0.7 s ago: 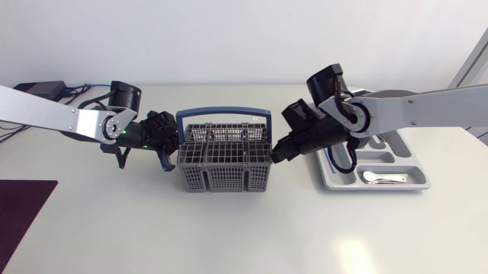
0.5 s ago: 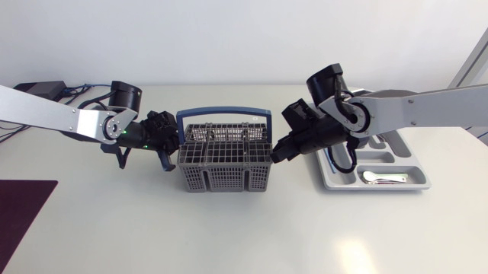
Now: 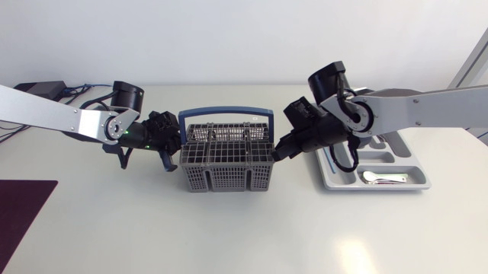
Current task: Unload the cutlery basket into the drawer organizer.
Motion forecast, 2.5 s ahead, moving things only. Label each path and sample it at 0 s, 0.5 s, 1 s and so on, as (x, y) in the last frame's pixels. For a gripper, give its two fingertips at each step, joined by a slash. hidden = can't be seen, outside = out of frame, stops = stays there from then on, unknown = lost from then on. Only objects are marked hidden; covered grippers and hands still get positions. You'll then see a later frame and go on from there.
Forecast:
robot's left gripper: (190, 148)/(191, 151) (157, 127)/(165, 141) (116, 107)/(141, 128) (85, 111)/(121, 134) (51, 116)/(97, 134) (59, 153)/(103, 161)
robot's right gripper: (276, 152)/(276, 152) (293, 144)/(313, 133) (329, 136)/(363, 121) (374, 133)/(419, 121) (396, 149)/(446, 139) (388, 163)/(436, 159)

